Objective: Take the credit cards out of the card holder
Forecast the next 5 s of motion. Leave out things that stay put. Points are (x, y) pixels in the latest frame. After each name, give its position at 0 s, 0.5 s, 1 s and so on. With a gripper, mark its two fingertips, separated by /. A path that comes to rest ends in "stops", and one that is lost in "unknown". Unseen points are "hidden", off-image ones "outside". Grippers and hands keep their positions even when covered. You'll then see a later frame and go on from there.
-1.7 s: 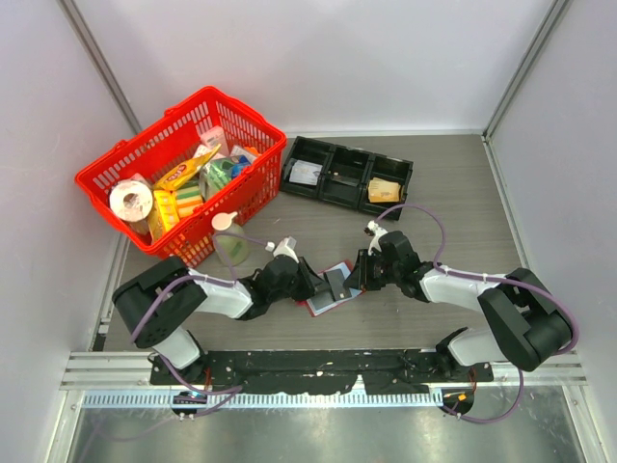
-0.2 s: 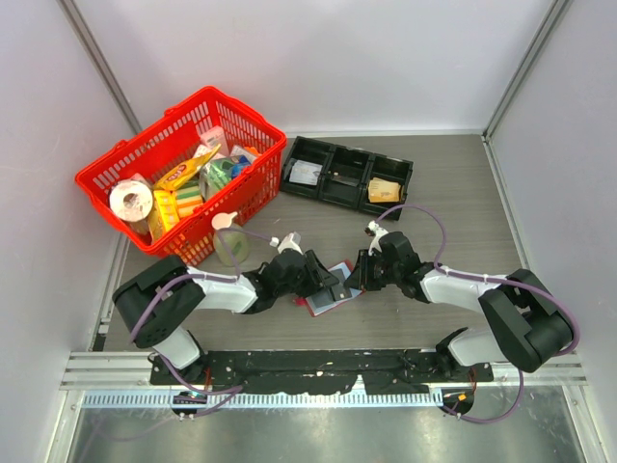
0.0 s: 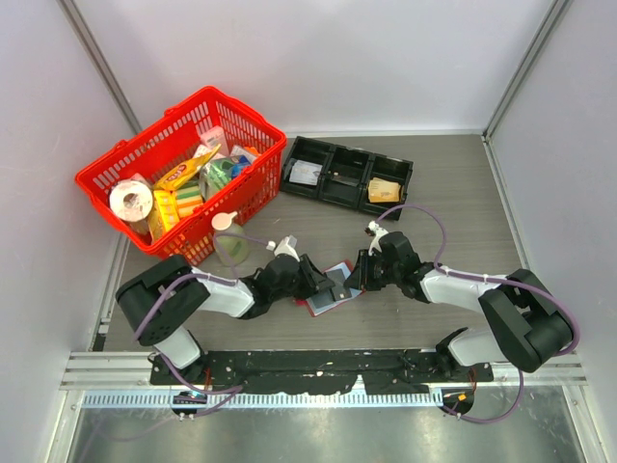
black credit card: (337, 285) (336, 286) (334, 287) (328, 289) (322, 291) (318, 294) (317, 297) (319, 299) (319, 299) (321, 297) (324, 286)
robot's left gripper: (327, 286)/(333, 283) (330, 288)/(332, 287) (327, 290)/(327, 290) (320, 292)/(320, 292) (316, 290)/(316, 290) (309, 292)/(309, 292) (294, 297)/(306, 295) (298, 303)/(313, 302) (305, 301)/(312, 301) (304, 300)/(314, 299) (288, 287)/(313, 280)
robot's right gripper: (345, 285)/(348, 285) (345, 285)/(348, 285) (346, 286)/(349, 286) (351, 285)/(354, 285) (344, 271)/(355, 269) (331, 268)/(342, 261) (321, 273)/(330, 268) (318, 282)/(328, 278) (321, 287)/(326, 285) (325, 282)/(325, 282) (332, 267)/(332, 267)

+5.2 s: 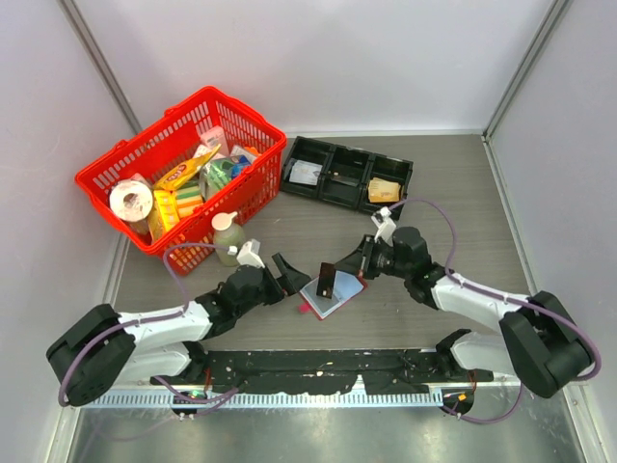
black credit card: (326, 280) (328, 270) (330, 262) (332, 267) (335, 274) (339, 258) (349, 203) (353, 177) (351, 181) stops
robot's left gripper: (287, 286)/(308, 277) (309, 272)/(322, 264) (325, 264)/(329, 260) (326, 267)/(326, 267) (333, 277)/(333, 277) (311, 261)/(325, 266) (237, 231)/(270, 231) (219, 248)/(254, 249) (218, 248)/(253, 250) (232, 254)/(265, 255) (270, 284)/(300, 284)
robot's right gripper: (335, 266)/(335, 266) (343, 253)/(343, 253) (344, 249)/(344, 249) (341, 251)/(351, 250) (339, 271)/(346, 263) (343, 262)/(343, 262) (359, 194)/(359, 194) (349, 173)/(349, 173) (339, 166)/(352, 175) (349, 158)/(373, 165) (325, 270)/(346, 258)

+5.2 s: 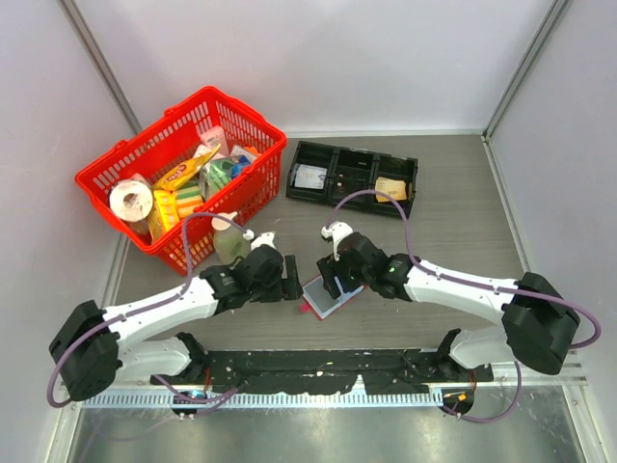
robot's left gripper: (274, 293)/(302, 291) (294, 305)/(305, 303) (301, 308)/(302, 308) (302, 309)/(302, 309) (301, 309)/(301, 309) (301, 309)/(301, 309) (297, 310)/(297, 310) stops
robot's right gripper: (325, 286)/(345, 272) (316, 304)/(335, 288) (315, 305)/(334, 287) (314, 304)/(334, 287) (319, 301)/(340, 284) (323, 291)/(343, 275) (333, 284)/(354, 269) (331, 282)/(353, 268) (324, 292)/(345, 279) (322, 294)/(341, 284) (309, 307)/(322, 298)

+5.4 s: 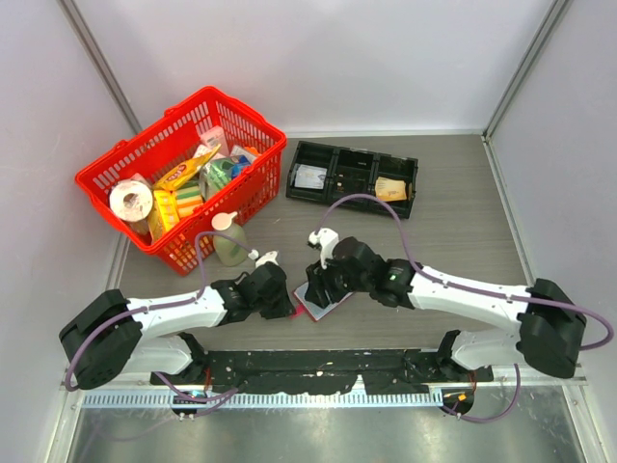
black credit card: (317, 296) (331, 286) (329, 286) (328, 287) (328, 288) (327, 289) (327, 290) (327, 291) (325, 292) (319, 294) (318, 295)
robot's left gripper: (294, 311)/(294, 311) (273, 295)/(284, 293) (284, 271)/(303, 266) (310, 279)/(321, 275) (315, 283)/(323, 279) (315, 286)/(325, 281) (317, 291)/(325, 287) (319, 295)/(323, 293) (321, 295)/(321, 295) (313, 298)/(313, 298) (310, 298)/(316, 295)
robot's right gripper: (307, 296)/(318, 286) (337, 276)/(342, 274) (336, 277)/(337, 277) (336, 284)/(337, 284) stops

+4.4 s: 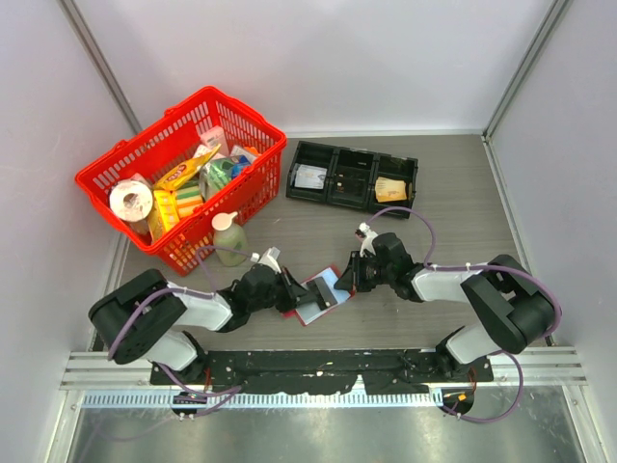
black credit card: (320, 293) (317, 295) (319, 294) (312, 296) (306, 298) stops
robot's left gripper: (316, 298)/(316, 298) (309, 300)/(314, 297) (313, 297)/(313, 297) (297, 295)/(297, 295) (288, 297)/(291, 296) (289, 301)/(296, 300) (292, 308)/(294, 308) (294, 308)/(294, 308) (295, 307)/(296, 306) (285, 306)/(297, 304) (288, 302)/(298, 299)
robot's right gripper: (336, 286)/(337, 286) (336, 286)/(337, 286) (336, 286)/(337, 286) (340, 284)/(342, 283) (330, 269)/(343, 264) (310, 285)/(323, 281) (304, 282)/(313, 280) (306, 282)/(310, 281) (308, 287)/(312, 286) (311, 284)/(315, 283) (307, 292)/(311, 291)

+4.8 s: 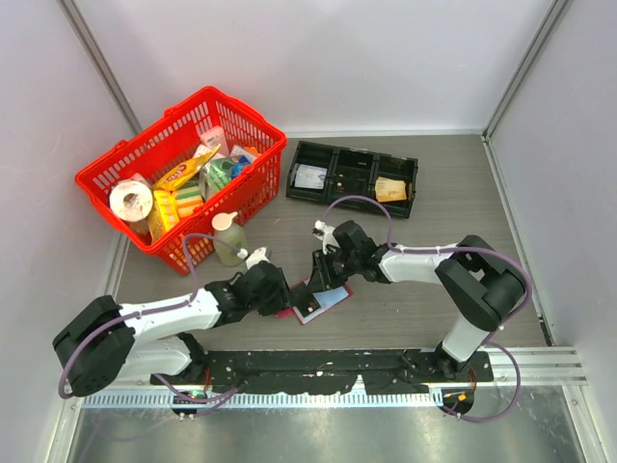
black credit card: (305, 299) (306, 298) (305, 298) (299, 299) (295, 300) (294, 300) (294, 299) (295, 293) (304, 283) (314, 289) (320, 281)
robot's left gripper: (285, 304)/(296, 301) (293, 300)/(299, 298) (294, 300)/(297, 298) (285, 301)/(287, 299) (282, 295)/(285, 292) (287, 294)/(290, 292) (288, 295)/(289, 293) (288, 285)/(288, 285) (301, 278)/(301, 278) (316, 289)/(316, 289) (313, 284)/(314, 288)
robot's right gripper: (307, 291)/(312, 289) (306, 291)/(310, 289) (304, 291)/(309, 289) (301, 298)/(305, 297) (300, 299)/(304, 298) (300, 299)/(303, 298) (300, 299)/(303, 298) (302, 294)/(309, 291) (321, 284)/(330, 266) (332, 296)/(334, 278) (329, 292)/(329, 292)

